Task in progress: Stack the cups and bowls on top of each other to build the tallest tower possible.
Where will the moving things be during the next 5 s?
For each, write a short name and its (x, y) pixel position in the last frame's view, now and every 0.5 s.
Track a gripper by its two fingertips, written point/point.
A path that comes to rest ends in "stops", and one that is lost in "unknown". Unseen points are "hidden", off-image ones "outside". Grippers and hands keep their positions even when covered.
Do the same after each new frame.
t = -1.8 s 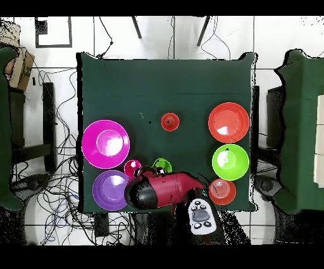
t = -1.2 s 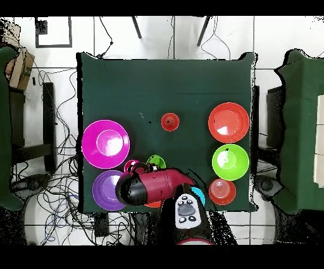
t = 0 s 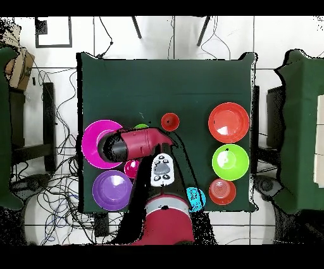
green cup: (142, 134) (154, 126) (163, 124) hidden hidden hidden hidden hidden (166, 126) stops
red cup: (170, 122) (171, 122) (184, 119) (190, 117) (191, 116) (190, 114) (189, 112) (188, 111) hidden hidden hidden
gripper: (136, 130)/(136, 130) (149, 123)/(149, 123) (155, 122)/(161, 123) (151, 122)/(161, 123) (148, 121)/(158, 122) (153, 116)/(163, 117) (159, 114)/(169, 116) (165, 109)/(175, 111) (168, 102)/(177, 105) (168, 103)/(177, 105) (164, 103)/(174, 105)

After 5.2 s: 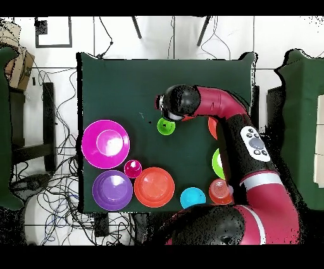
gripper: (163, 103)/(172, 104) (163, 101)/(173, 102) (170, 95)/(180, 96) (180, 94)/(191, 95) (200, 99)/(210, 100) (207, 116)/(216, 117) (195, 131)/(204, 131) (193, 137)/(202, 136) (197, 136)/(206, 135) (192, 136)/(201, 134) (186, 137)/(195, 136)

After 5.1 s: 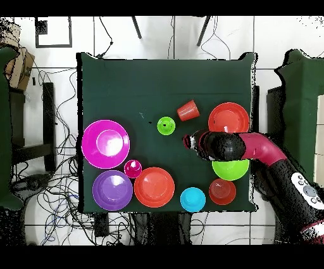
gripper: (186, 137)/(194, 136) (185, 136)/(194, 134) (186, 134)/(195, 132) (189, 131)/(197, 129) (190, 128)/(199, 126) (192, 126)/(201, 123) (192, 124)/(200, 122) (191, 123)/(199, 120) (193, 120)/(201, 117) (195, 117)/(203, 113) (197, 115)/(205, 112)

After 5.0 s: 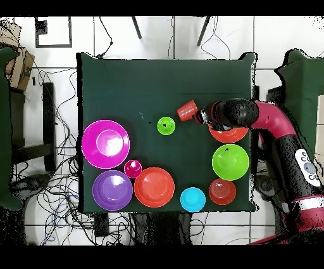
gripper: (196, 115)/(205, 111) (194, 113)/(202, 110) (193, 113)/(201, 110) (193, 113)/(201, 110) (190, 112)/(198, 109) (189, 112)/(197, 109) (189, 112)/(197, 109) (188, 113)/(196, 109) (188, 113)/(196, 109) (188, 110)/(194, 108) (188, 110)/(192, 108)

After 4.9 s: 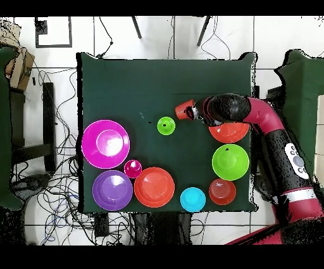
red cup: (186, 110) (186, 110) (192, 114) (195, 116) (194, 114) (192, 114) (194, 117) (198, 121) (196, 124) (193, 127) (193, 130)
gripper: (188, 110)/(192, 108) (187, 110)/(190, 108) (190, 117)/(190, 117) (193, 118)/(193, 118) (191, 116)/(191, 116) (186, 116)/(186, 116) (188, 120)/(188, 120) (193, 123)/(193, 123) (191, 126)/(191, 126) (187, 130)/(187, 130) (187, 133)/(187, 133)

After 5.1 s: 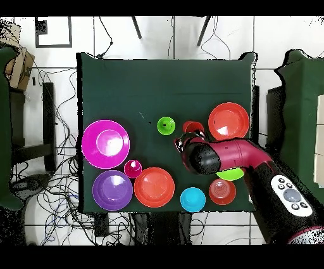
red cup: (193, 130) (192, 132) (189, 131) (188, 132) (187, 134) (184, 137) (182, 138) (183, 137) (181, 137) stops
gripper: (187, 133)/(187, 133) (186, 135)/(186, 135) (183, 134)/(183, 134) (182, 135)/(182, 135) (181, 137)/(181, 137) (178, 139)/(178, 139) (176, 140)/(176, 140) (176, 139)/(176, 139) (176, 139)/(176, 139) (171, 141)/(179, 137) (171, 141)/(179, 137)

